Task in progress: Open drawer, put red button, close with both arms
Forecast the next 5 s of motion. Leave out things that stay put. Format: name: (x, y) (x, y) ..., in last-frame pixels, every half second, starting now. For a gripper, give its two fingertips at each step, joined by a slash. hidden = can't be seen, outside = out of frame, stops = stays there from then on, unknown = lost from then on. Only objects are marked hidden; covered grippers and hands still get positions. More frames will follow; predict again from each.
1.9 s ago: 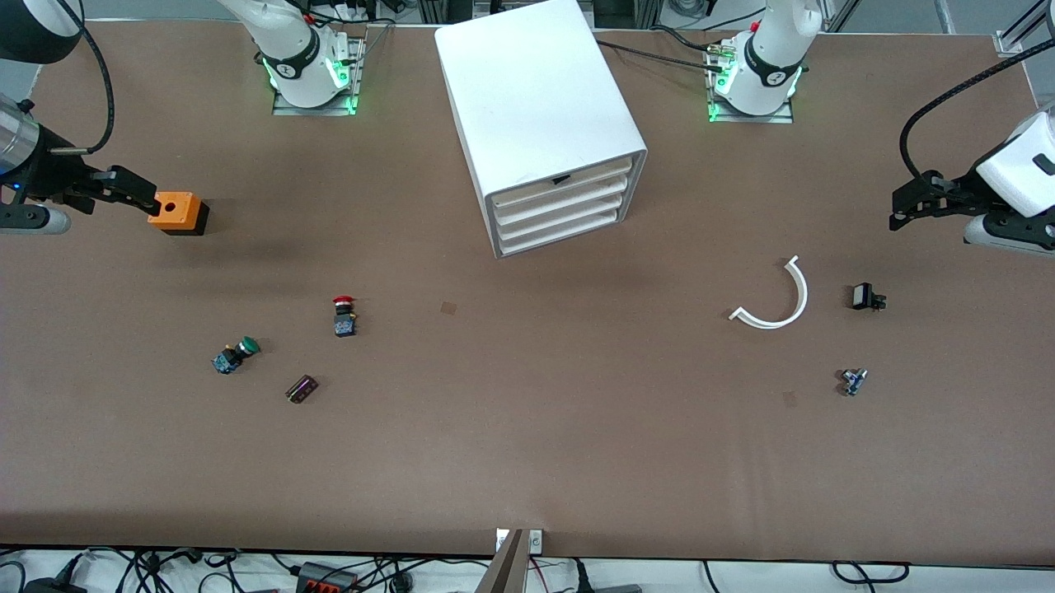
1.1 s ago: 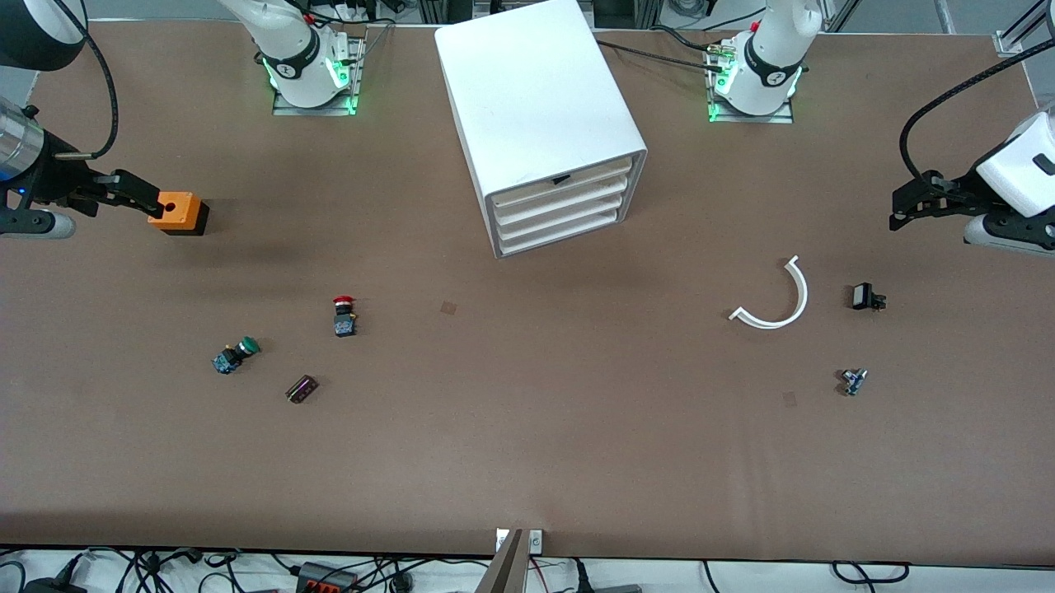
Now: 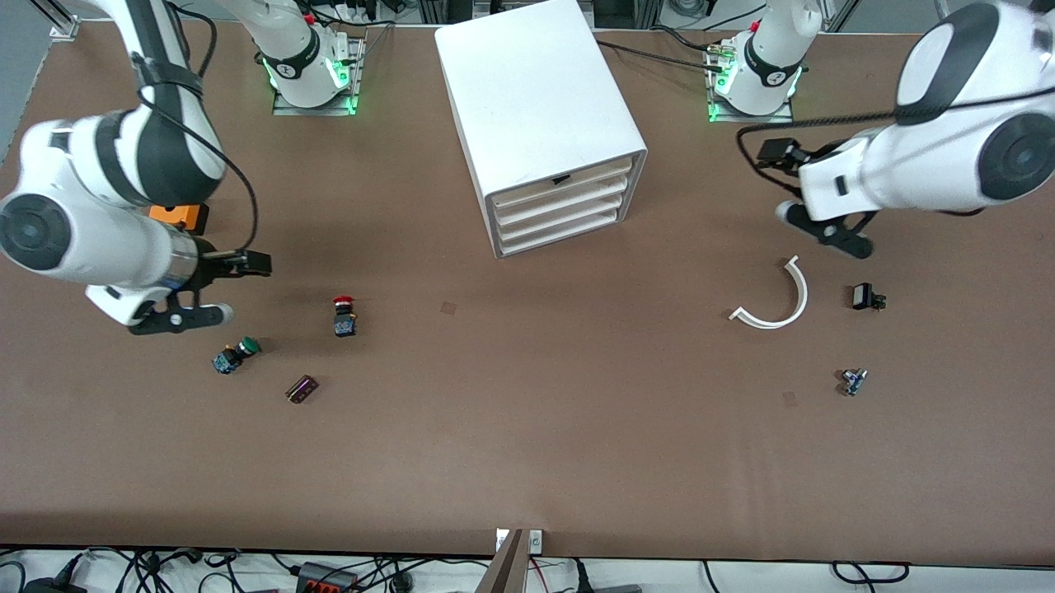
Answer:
red push button: (345, 316) (345, 316) (345, 316) (345, 316) (344, 316) (343, 318) (340, 332) (354, 333) (420, 303) hidden hidden
white drawer: (542, 122) (542, 122) (542, 122) (542, 122) (542, 122) (543, 125) (548, 159) (559, 203) (562, 212) stops
robot's left gripper: (759, 162)/(807, 188) (681, 214)/(710, 234) (633, 203)/(646, 226) (617, 201)/(619, 225) (591, 184)/(590, 199) (587, 181)/(587, 185) (593, 203)/(593, 205) (606, 246)/(606, 248) (631, 279)/(634, 287) (699, 312)/(728, 319) (755, 329)/(797, 327)
robot's right gripper: (212, 278)/(265, 271) (272, 306)/(319, 297) (311, 319)/(354, 309) (314, 324)/(356, 315) (319, 327)/(358, 318) (332, 324)/(349, 321) (328, 344)/(347, 340) (341, 353)/(362, 345) (412, 326)/(434, 316) (495, 288)/(517, 278) (539, 276)/(560, 267)

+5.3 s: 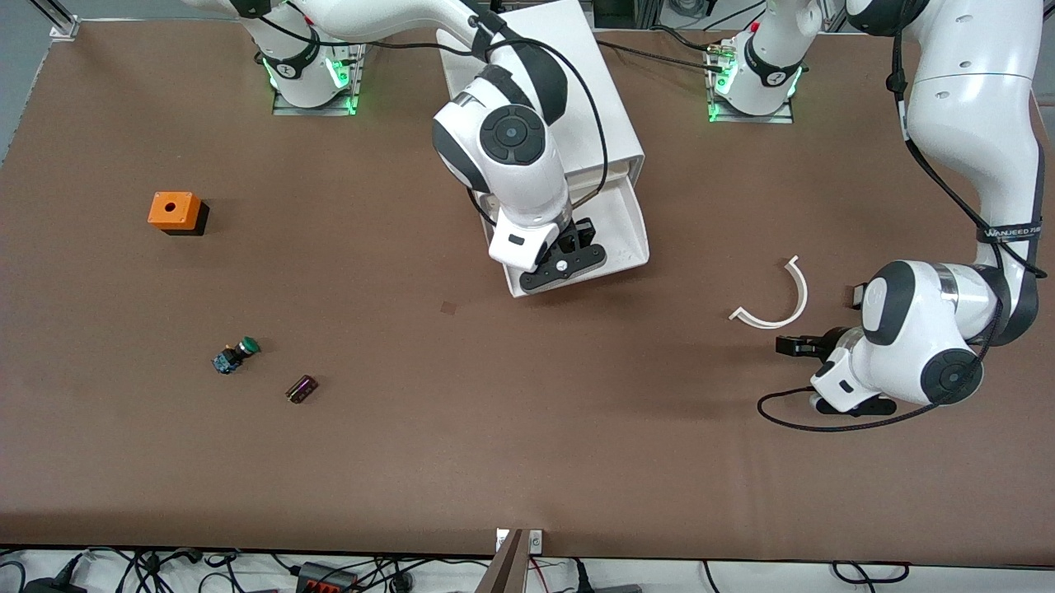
red push button: hidden hidden hidden hidden hidden hidden (560, 253) (558, 241) (552, 221) (545, 200) (544, 194)
white drawer: (562, 212) (562, 212) (562, 212) (562, 212) (562, 212) (562, 212) (562, 211) (558, 196) (553, 172) (545, 139) (542, 125)
robot's left gripper: (781, 341)/(827, 341) (787, 346)/(834, 346) (787, 346)/(833, 346) (787, 346)/(833, 346) (778, 346)/(825, 346) (703, 346)/(749, 339) (612, 338)/(656, 327) (573, 291)/(615, 275) (569, 250)/(612, 236) (564, 221)/(607, 211) (563, 213)/(607, 203)
robot's right gripper: (547, 271)/(568, 262) (555, 262)/(575, 254) (552, 262)/(572, 254) (543, 262)/(581, 249) (515, 286)/(567, 277) (375, 334)/(432, 335) (242, 345)/(300, 349) (152, 343)/(211, 344) (92, 293)/(154, 297) (58, 249)/(122, 253) (77, 224)/(139, 227)

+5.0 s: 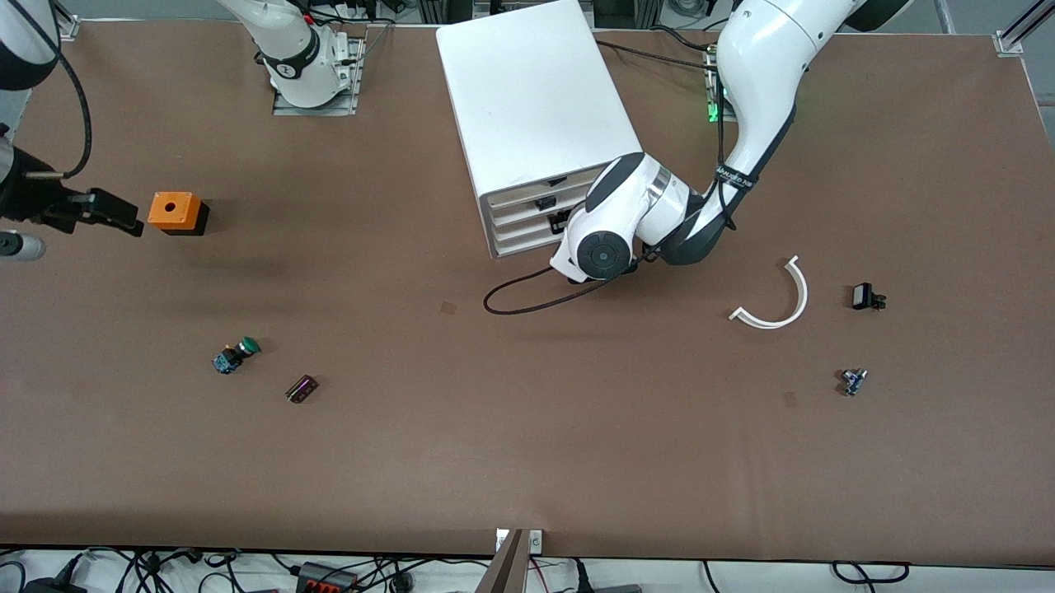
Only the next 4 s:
robot's left gripper: (563, 213)/(607, 203) (607, 249)/(653, 236) (729, 301)/(783, 298) (842, 271)/(906, 282) (891, 237)/(961, 243) (869, 218)/(935, 227) (880, 225)/(949, 233) (872, 231)/(938, 238) (870, 230)/(936, 237)

